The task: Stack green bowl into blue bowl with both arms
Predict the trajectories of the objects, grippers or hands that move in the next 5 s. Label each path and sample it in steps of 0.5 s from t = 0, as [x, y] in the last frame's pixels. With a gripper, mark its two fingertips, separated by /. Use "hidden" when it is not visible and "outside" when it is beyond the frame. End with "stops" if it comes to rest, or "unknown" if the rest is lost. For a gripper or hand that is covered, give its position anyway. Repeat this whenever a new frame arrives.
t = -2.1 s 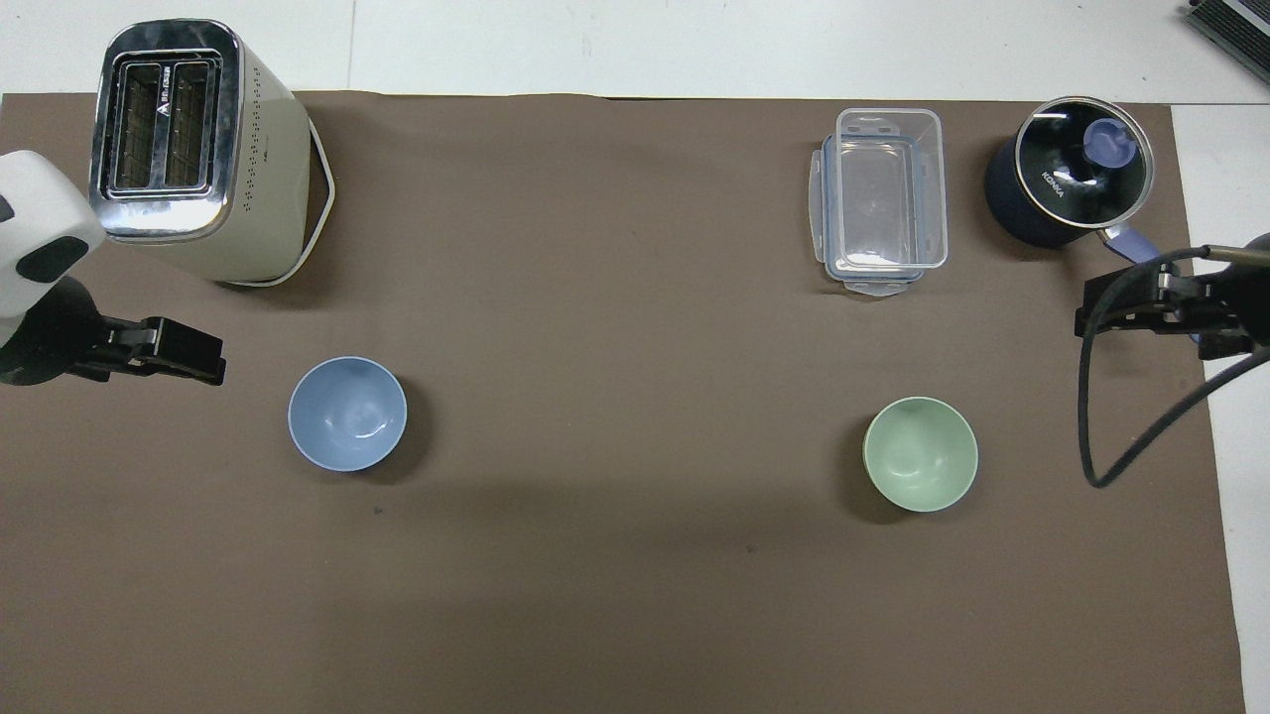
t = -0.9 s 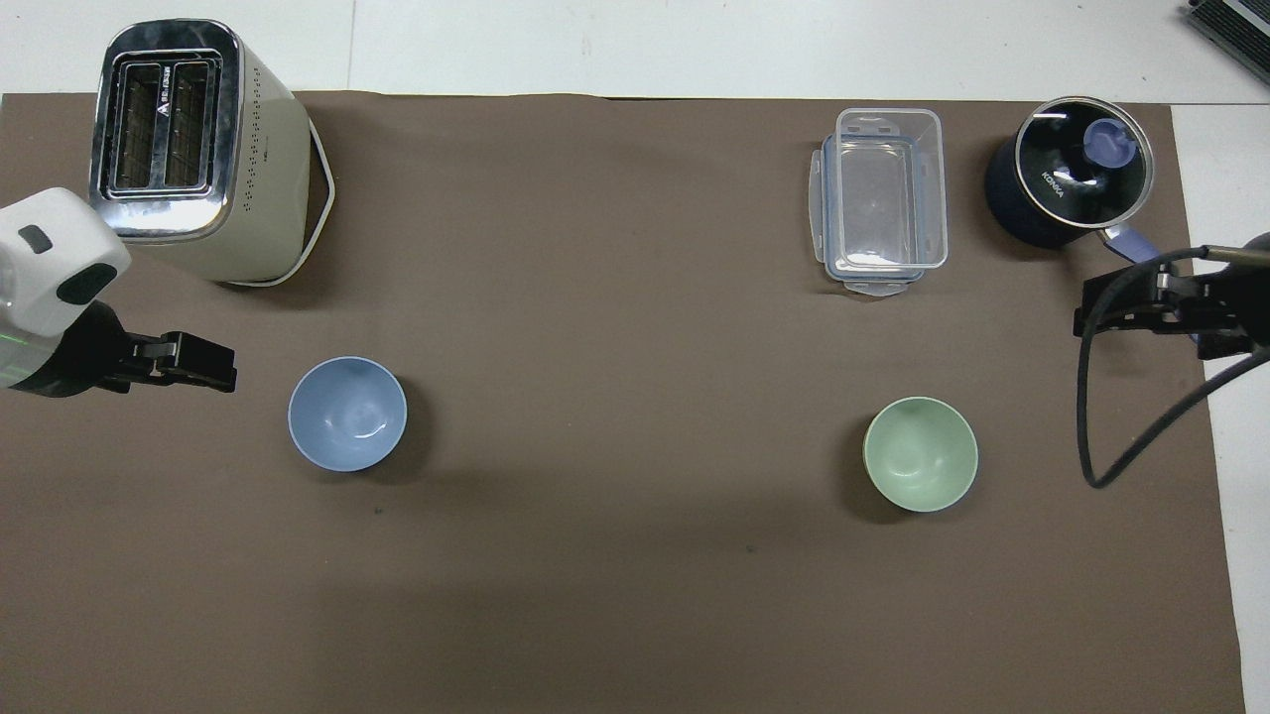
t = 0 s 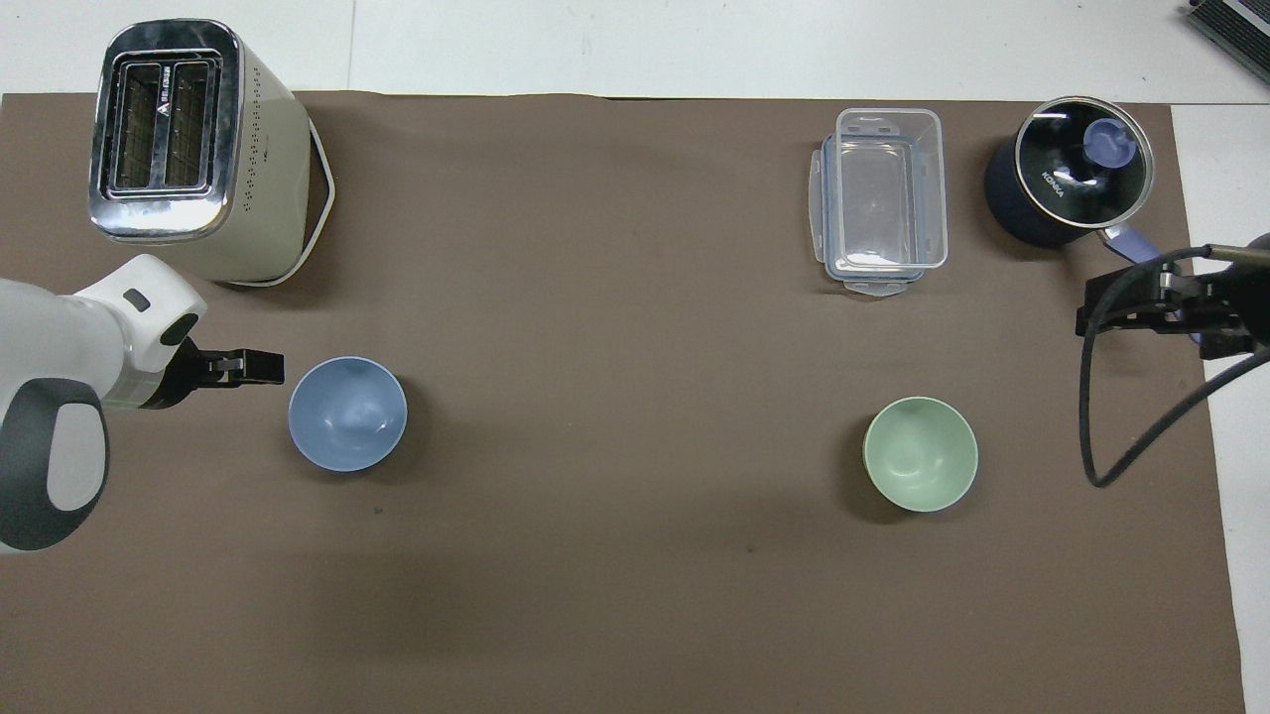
blue bowl: [347, 413] [347, 413] [346, 409] [338, 391] [362, 394] [491, 423] [565, 453] [605, 470] stops
robot's left gripper: [271, 370]/[190, 376] [307, 381]/[233, 387] [316, 398]/[273, 400] [284, 387]/[280, 387] [303, 388]/[299, 388] [438, 415]/[435, 415] [544, 455]/[540, 455] [567, 446]/[510, 446] [462, 362]/[389, 379] [314, 322]/[233, 333] [211, 313]/[109, 315]
robot's right gripper: [1203, 343]/[1085, 322] [1203, 343]/[1085, 322] [1203, 343]/[1085, 322] [1203, 343]/[1085, 322] [1204, 343]/[1086, 322] [1204, 343]/[1086, 322] [1214, 344]/[1095, 321] [1214, 344]/[1095, 321] [1206, 346]/[1089, 324] [1166, 370]/[1064, 358] [1084, 390]/[998, 384]

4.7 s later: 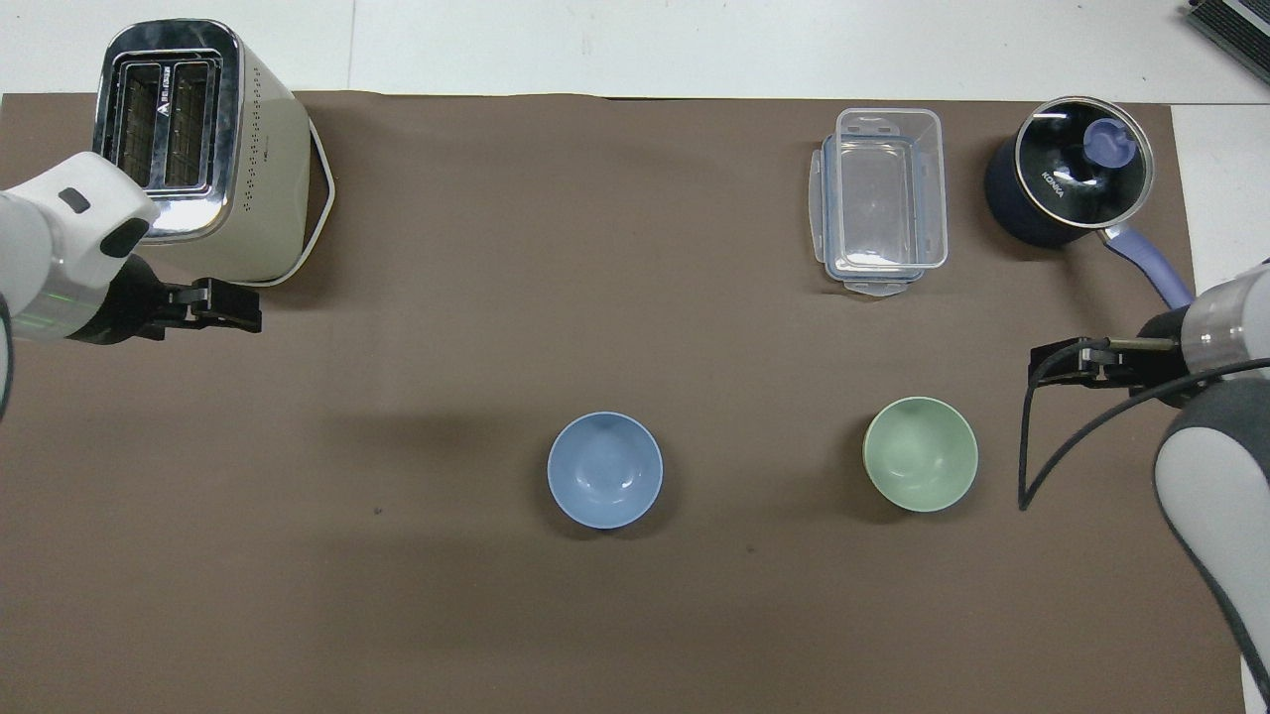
green bowl: [921, 454] [921, 454] [921, 454] [918, 454] [890, 452] [800, 457] [657, 480] [607, 475] stops
robot's left gripper: [250, 318]/[160, 326] [205, 313]/[103, 316] stops
robot's right gripper: [1131, 384]/[1036, 375] [1048, 410]/[968, 405] [1020, 439]/[947, 443] [987, 446]/[941, 448] [958, 446]/[954, 446] [852, 451]/[848, 452] [708, 482]/[703, 482] [661, 471]/[656, 471] [654, 472]/[650, 472] [661, 474]/[646, 473] [696, 465]/[625, 460]

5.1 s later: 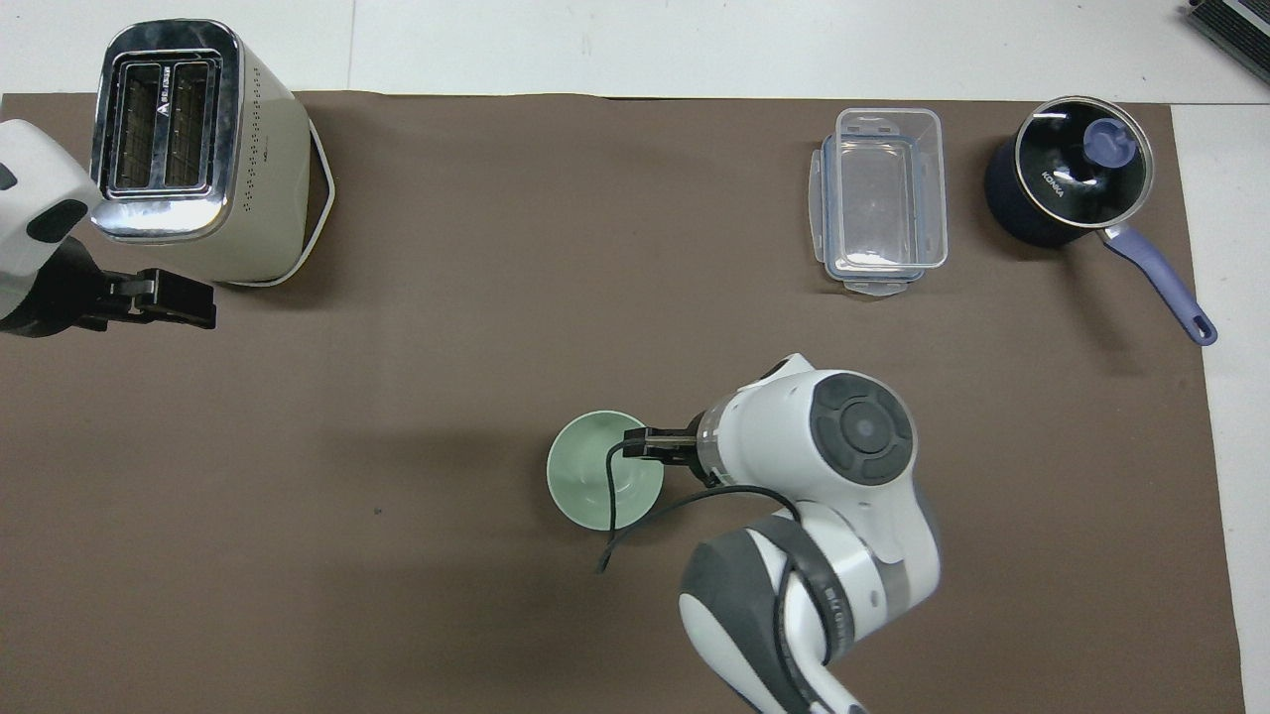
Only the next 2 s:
robot's right gripper: [721, 454]/[646, 448] [902, 386]/[819, 374] [1095, 326]/[990, 311] [1169, 314]/[1055, 298] [1167, 320]/[1053, 304]

